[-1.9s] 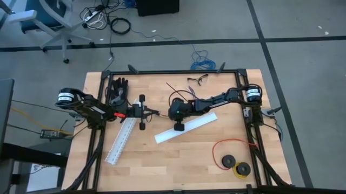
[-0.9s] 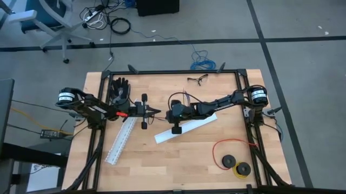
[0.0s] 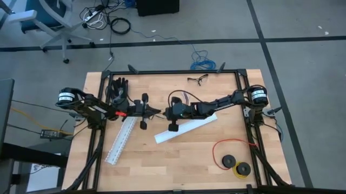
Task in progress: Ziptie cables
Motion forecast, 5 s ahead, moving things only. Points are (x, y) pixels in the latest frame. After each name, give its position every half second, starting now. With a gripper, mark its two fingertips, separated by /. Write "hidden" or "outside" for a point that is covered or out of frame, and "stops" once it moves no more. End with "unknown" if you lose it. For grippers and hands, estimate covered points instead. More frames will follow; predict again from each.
black zip tie: (152, 116) (157, 117) (159, 116) (161, 115) (162, 116) (164, 116) stops
robot's left gripper: (161, 111)/(161, 112) (167, 112)/(167, 112) (167, 111)/(167, 111) (168, 110)/(168, 110) (170, 111)/(170, 111) stops
robot's right gripper: (163, 114)/(163, 114) (161, 114)/(161, 114) (166, 120)/(166, 115) (173, 122)/(173, 118) (168, 119)/(168, 119) (170, 120)/(169, 118) (174, 120)/(174, 116) (188, 118)/(189, 114) (199, 126)/(201, 123) (178, 114)/(179, 111) (171, 113)/(171, 109)

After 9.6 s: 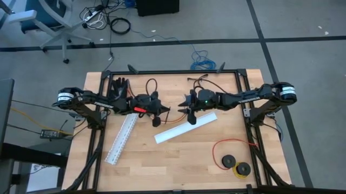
black zip tie: (168, 115) (168, 114) (168, 114) (169, 113) (170, 112) (171, 109) (170, 110) (169, 110) (169, 110) (168, 106) (167, 105)
long black zip tie: (185, 104) (184, 102) (183, 101) (182, 100) (183, 100) (184, 100) (184, 101) (179, 102) (173, 103) stops
robot's left gripper: (170, 110)/(170, 110) (170, 109)/(170, 109) (170, 108)/(170, 108) (170, 108)/(170, 108) (172, 106)/(172, 106) (172, 102)/(172, 102) (171, 103)/(171, 103) (172, 102)/(172, 102) (171, 100)/(171, 100) (168, 92)/(168, 92) (166, 89)/(166, 89)
robot's right gripper: (178, 111)/(178, 106) (168, 112)/(169, 109) (169, 110)/(169, 110) (169, 110)/(169, 110) (171, 111)/(171, 111) (171, 112)/(171, 112) (171, 110)/(171, 109) (170, 110)/(170, 108) (165, 116)/(165, 116) (165, 119)/(165, 118) (166, 120)/(166, 119)

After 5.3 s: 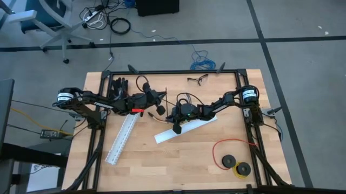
black zip tie: (167, 105) (171, 106) (167, 115) stops
white slotted cable duct: (124, 132) (124, 132) (124, 132) (124, 132) (124, 132) (124, 132) (124, 132) (124, 132) (128, 122) (140, 105) (157, 99)
robot's left gripper: (166, 92)/(167, 93) (169, 98)/(171, 102) (160, 105)/(161, 109) (153, 114)/(154, 118) (154, 111)/(155, 115) (148, 106)/(150, 110) (133, 107)/(136, 110) (129, 108)/(132, 111) (138, 104)/(139, 105) (153, 90)/(153, 90) (178, 88)/(178, 88)
robot's right gripper: (165, 121)/(166, 119) (171, 114)/(171, 109) (187, 104)/(188, 101) (199, 107)/(201, 104) (191, 101)/(193, 98) (185, 97)/(186, 95) (188, 98)/(190, 95) (189, 99)/(190, 96) (189, 98)/(190, 96) (193, 94)/(194, 92) (197, 91)/(198, 88)

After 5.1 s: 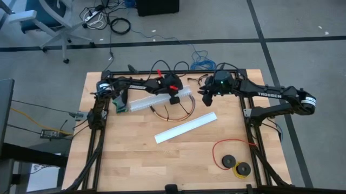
robot's left gripper: (178, 89)/(178, 89) (177, 87)/(178, 90) (175, 86)/(176, 90) (163, 100)/(163, 103) (157, 105)/(156, 108) (154, 101)/(154, 105) (155, 106)/(153, 110) (153, 103)/(150, 106) (155, 104)/(152, 106) (153, 104)/(153, 105) (150, 94)/(150, 94)
robot's right gripper: (198, 92)/(199, 89) (200, 95)/(201, 92) (201, 98)/(203, 96) (201, 102)/(203, 99) (193, 99)/(195, 97) (191, 100)/(194, 97) (191, 100)/(195, 96) (191, 100)/(195, 96) (190, 104)/(193, 100) (192, 101)/(192, 100) (191, 95)/(191, 95)

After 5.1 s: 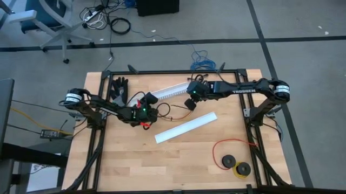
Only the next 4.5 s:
black zip tie: (171, 118) (173, 117) (173, 117) (172, 115) (172, 116) (173, 116) (173, 116) (172, 114) (170, 112) (170, 111)
long black zip tie: (182, 108) (185, 105) (185, 105) (185, 105) (185, 105) (185, 105) (185, 105) (189, 104) (191, 100) (190, 98)
robot's left gripper: (150, 93)/(150, 93) (157, 104)/(156, 104) (162, 106)/(160, 109) (160, 107)/(159, 110) (160, 106)/(159, 109) (163, 104)/(161, 107) (164, 105)/(162, 107) (161, 101)/(161, 101) (161, 95)/(161, 95) (161, 106)/(160, 107)

